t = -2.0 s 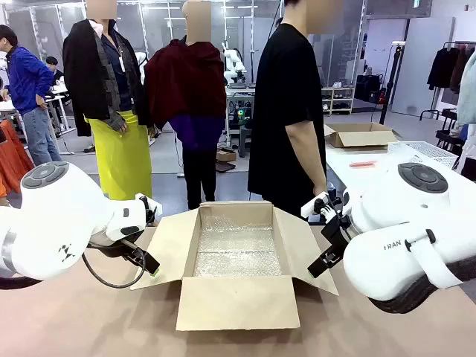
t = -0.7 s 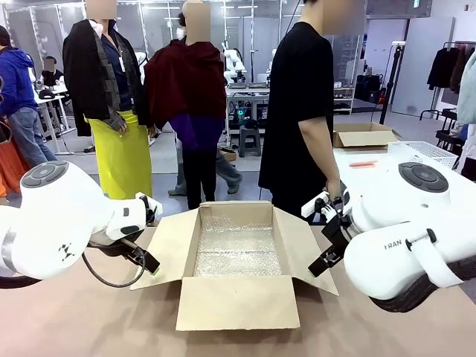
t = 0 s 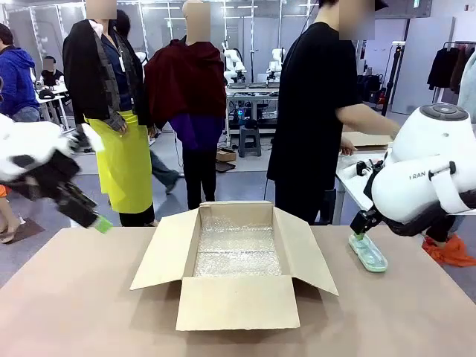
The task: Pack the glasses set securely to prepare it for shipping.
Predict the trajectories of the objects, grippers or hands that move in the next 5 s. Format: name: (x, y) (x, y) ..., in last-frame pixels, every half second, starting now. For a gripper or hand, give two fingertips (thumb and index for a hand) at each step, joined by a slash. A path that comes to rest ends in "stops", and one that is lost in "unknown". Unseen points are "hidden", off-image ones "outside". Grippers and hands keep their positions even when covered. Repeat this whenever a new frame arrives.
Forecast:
green glasses case: (368, 253) (368, 253) (368, 253) (369, 253) (370, 253) (368, 237) (341, 202) (273, 196) (243, 220) (236, 234) (237, 240)
pink glasses case: hidden hidden (362, 164) (357, 153) (353, 148) (344, 144) hidden hidden hidden hidden hidden
hand on the left: (408, 140)/(416, 144) (412, 148)/(421, 153) (421, 155)/(430, 160) (370, 148)/(376, 151) (355, 142)/(361, 145) (361, 136)/(365, 142) (346, 134)/(351, 140) outside outside outside outside
hand on the right: (356, 149)/(350, 155) (355, 151)/(350, 157) (353, 152)/(350, 158) (350, 145)/(346, 152) (344, 143)/(341, 149) outside outside outside outside outside outside
robot's left gripper: (112, 231)/(99, 211) (63, 209)/(63, 184) (68, 214)/(67, 189) stops
robot's right gripper: (384, 226)/(356, 238) (388, 237)/(359, 244) (384, 247)/(356, 252) (383, 252)/(357, 255) (375, 256)/(361, 257) (376, 240)/(357, 242) (348, 202)/(333, 210) (275, 194)/(272, 206) (243, 217)/(240, 229) (239, 233)/(236, 245) (242, 230)/(237, 248)

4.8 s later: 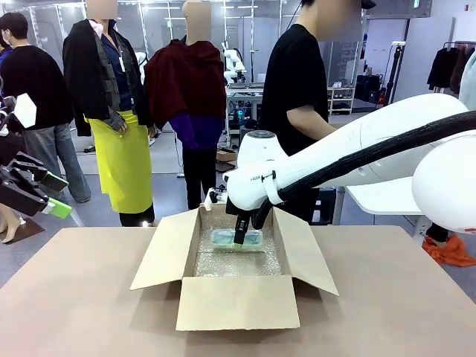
pink glasses case: hidden hidden hidden hidden hidden hidden (366, 187) (370, 212) (376, 248) (373, 254) (373, 254)
hand on the left: outside outside outside outside outside (354, 155)/(356, 164) (364, 172)/(365, 182) (370, 200)/(369, 212) (375, 232)/(369, 247) (374, 228)/(366, 241) (360, 191)/(358, 201)
hand on the right: outside outside outside outside outside (354, 146)/(356, 157) (348, 153)/(354, 162) (345, 156)/(350, 165) (343, 156)/(347, 164) (342, 151)/(345, 158) (342, 145)/(346, 151)
robot's right gripper: (241, 232)/(236, 248) (243, 229)/(238, 246) (242, 231)/(237, 248) (242, 231)/(237, 248) (245, 219)/(239, 235) (293, 196)/(281, 211) (378, 203)/(350, 211) (417, 208)/(381, 211) stops

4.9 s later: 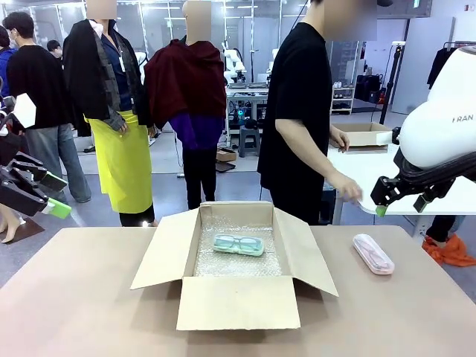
pink glasses case: (373, 254) (373, 254) (373, 254) (373, 254) (373, 254) (373, 254) (373, 254) (375, 245) (376, 237) (378, 228) (342, 207)
bubble wrap sheet: hidden hidden hidden hidden hidden hidden (360, 145) (361, 156) (363, 167) (364, 178) (365, 179)
hand on the left: (360, 195)/(359, 204) (360, 177)/(355, 188) (361, 166)/(354, 178) (368, 183)/(367, 192) (372, 191)/(373, 199) (377, 172)/(380, 180) (382, 152)/(387, 160) (396, 164)/(398, 173) (411, 176)/(410, 187) (425, 188)/(422, 200) (412, 190)/(411, 201)
hand on the right: (342, 145)/(346, 151) outside outside outside (357, 165)/(363, 170) (353, 148)/(360, 149) (348, 131)/(358, 129) (358, 130)/(367, 130) (369, 130)/(377, 131) (379, 129)/(387, 132) outside
robot's right gripper: (415, 211)/(380, 214) (408, 218)/(374, 221) (390, 237)/(359, 239) (394, 249)/(365, 250) (394, 257)/(366, 257) (390, 259)/(363, 259) (386, 259)/(359, 259) (380, 259)/(358, 258) (380, 258)/(360, 257) (384, 231)/(364, 232) (364, 203)/(351, 209)

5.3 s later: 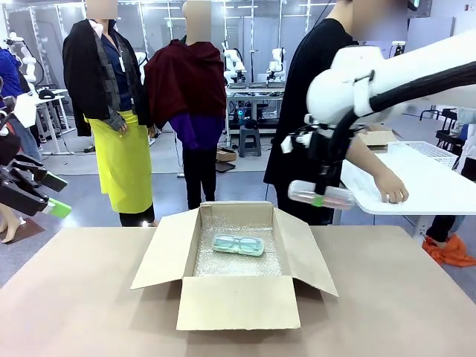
pink glasses case: (321, 195) (291, 217) (261, 240) (238, 259) (242, 266) stops
open cardboard box: (361, 136) hidden hidden hidden hidden (374, 156) stops
bubble wrap sheet: (366, 180) hidden hidden hidden (424, 93) (410, 88) (380, 89) hidden hidden (366, 148) (366, 151)
hand on the left: (404, 191)/(405, 201) outside outside outside (412, 78)/(408, 86) (400, 73)/(397, 82) (384, 71)/(384, 78) outside outside (361, 149)/(358, 156) (361, 152)/(357, 158)
robot's left gripper: (68, 213)/(66, 188) (68, 213)/(65, 188) (68, 213)/(65, 188) (68, 213)/(65, 188) (68, 213)/(65, 188) (68, 213)/(65, 188) (68, 213)/(65, 188) (68, 213)/(65, 188) (68, 209)/(63, 186) (88, 196)/(71, 195) (110, 205)/(98, 223)
robot's right gripper: (322, 196)/(317, 205) (263, 221)/(261, 231) (241, 245)/(239, 255) (238, 260)/(234, 271) (245, 261)/(239, 275) (247, 255)/(240, 271) (247, 256)/(240, 272) (246, 256)/(240, 271) (250, 251)/(243, 267) (268, 215)/(256, 229) (319, 196)/(296, 206)

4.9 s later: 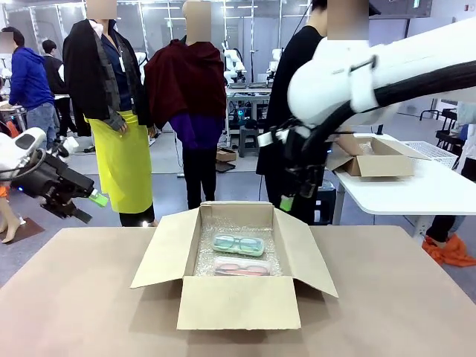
open cardboard box: (237, 260) (237, 260) (237, 260) (237, 260) (237, 260) (237, 260) (237, 260) (236, 260) (236, 260) (235, 260) (226, 259)
hand on the left: (361, 152)/(357, 158) outside outside outside (352, 164)/(350, 174) (346, 177)/(340, 186) (339, 194)/(328, 201) (333, 203)/(320, 211) (333, 199)/(321, 206) stops
robot's left gripper: (106, 206)/(92, 220) (123, 206)/(117, 233) (124, 208)/(118, 235) (123, 207)/(119, 234) (122, 225)/(123, 251) (137, 234)/(139, 260) (149, 234)/(152, 259) (157, 243)/(159, 251) (156, 244)/(157, 249) (155, 245)/(155, 246) (152, 244)/(152, 245)
robot's right gripper: (306, 197)/(286, 208) (356, 203)/(325, 210) (365, 203)/(331, 207) stops

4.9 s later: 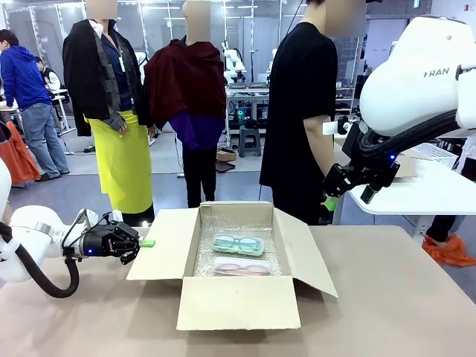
green glasses case: (238, 245) (200, 241) (166, 240) (139, 242) (124, 242) (116, 243) stops
pink glasses case: (242, 267) (201, 262) (162, 262) (132, 266) (117, 266) (108, 266) stops
open cardboard box: (235, 260) (192, 255) (151, 254) (118, 259) (103, 259) (94, 259) stops
open cardboard box: (374, 156) (374, 156) (374, 156) (374, 156) (374, 156) (374, 156) (374, 156) (374, 156) (375, 157) (383, 159) (375, 171)
hand on the left: (332, 198)/(321, 205) (333, 198)/(322, 205) (334, 198)/(323, 205) (334, 198)/(324, 205) (334, 197)/(325, 205) (335, 192)/(326, 200) (336, 179)/(328, 188) (334, 171)/(326, 181) (332, 168)/(325, 178) (334, 163)/(328, 174) (314, 157)/(308, 171)
hand on the right: outside outside outside outside outside outside outside (363, 119)/(371, 123) (360, 121)/(368, 125) (358, 121)/(367, 125) (351, 129)/(358, 134)
robot's left gripper: (154, 245)/(154, 246) (121, 234)/(121, 235) (74, 230)/(74, 230) (38, 234)/(38, 235) (14, 233)/(14, 233) (8, 225)/(12, 242) (1, 222)/(4, 241) outside outside outside (22, 178)/(31, 186)

